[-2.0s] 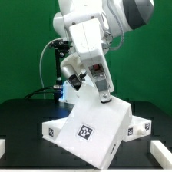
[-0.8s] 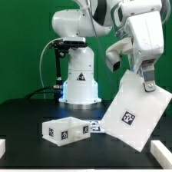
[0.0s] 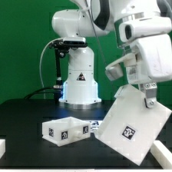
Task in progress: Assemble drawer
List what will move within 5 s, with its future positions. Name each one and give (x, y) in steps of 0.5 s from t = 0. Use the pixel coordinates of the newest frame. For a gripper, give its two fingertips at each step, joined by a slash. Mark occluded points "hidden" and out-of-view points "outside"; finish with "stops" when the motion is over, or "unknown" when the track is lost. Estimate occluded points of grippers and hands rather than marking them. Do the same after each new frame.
large white drawer housing: (133, 124) (135, 126) (140, 129) (148, 133) (143, 135) (148, 135) (144, 137) (141, 139) (137, 140) stops
gripper: (151, 107)/(150, 107) (151, 110)/(151, 110) (161, 115)/(160, 115) (170, 118)/(170, 117) (164, 122)/(163, 121) outside/(170, 120) outside/(168, 119) outside/(164, 117) (162, 115)/(146, 109) (156, 113)/(139, 109) (155, 103)/(135, 101)

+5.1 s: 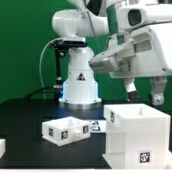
large white drawer housing: (137, 140) (137, 140) (137, 140) (137, 140) (137, 140) (137, 139) (138, 139) (145, 141) (144, 142) stops
gripper: (155, 104)/(135, 101) (126, 112)/(131, 105) (115, 112)/(134, 104) (103, 115)/(132, 107) (98, 126)/(129, 117) (103, 126)/(125, 120) (120, 123)/(121, 122) (122, 124)/(124, 124) (122, 125)/(124, 124) (110, 123)/(130, 119) (79, 90)/(109, 89)

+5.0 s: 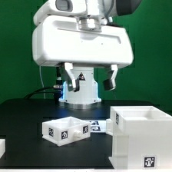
small white drawer with knob: (66, 131) (66, 131) (66, 131) (66, 131) (66, 131) (66, 131) (66, 131) (65, 131) (60, 130) (65, 131) (61, 139)
gripper: (79, 90)/(109, 89) (75, 94)/(99, 94) (39, 107)/(66, 105) (36, 116)/(63, 112) (38, 124)/(64, 119) (39, 129)/(63, 123) (38, 140)/(61, 133) (48, 138)/(53, 136) (39, 134)/(40, 134) (45, 133)/(46, 133) (47, 137)/(48, 137)

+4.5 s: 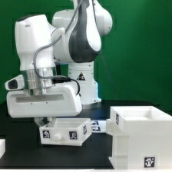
small white drawer with knob: (65, 131) (61, 139) (56, 146) (54, 151) (55, 155) stops
gripper: (45, 133)/(46, 133) (47, 137)/(48, 137) (51, 139)/(51, 139) (54, 143)/(54, 144) (56, 137)/(54, 143) (56, 123)/(68, 124) (51, 123)/(78, 117) (48, 124)/(76, 116) (46, 129)/(68, 117) (52, 133)/(63, 124) (50, 136)/(57, 127)

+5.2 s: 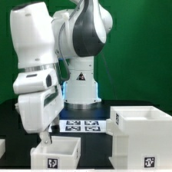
small white drawer with knob: (55, 155) (53, 155) (53, 155) (61, 154) (80, 153) (96, 152) (101, 152) (103, 154) (105, 155) (110, 155) (115, 156)
gripper: (48, 142)/(54, 133) (49, 156)/(55, 144) (50, 155)/(55, 147) (52, 151)/(53, 150) (72, 148)/(72, 148) (77, 149)/(77, 148) (89, 149)/(89, 148) (92, 150)/(92, 150) (92, 151)/(92, 151) (95, 152)/(94, 152) (101, 152)/(101, 152)

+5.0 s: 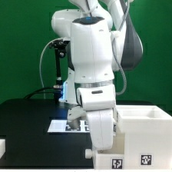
small white drawer with knob: (115, 156) (115, 156) (115, 156) (115, 156) (116, 156) (129, 156) (134, 156) (137, 157) stops
gripper: (101, 152)/(101, 152) (102, 147)/(100, 139) (80, 144)/(78, 133) (65, 159)/(67, 145) (83, 155)/(83, 143) (103, 153)/(102, 141) (98, 153)/(98, 141) (105, 154)/(104, 142) (104, 153)/(105, 142) (87, 152)/(91, 140) (86, 152)/(90, 141)

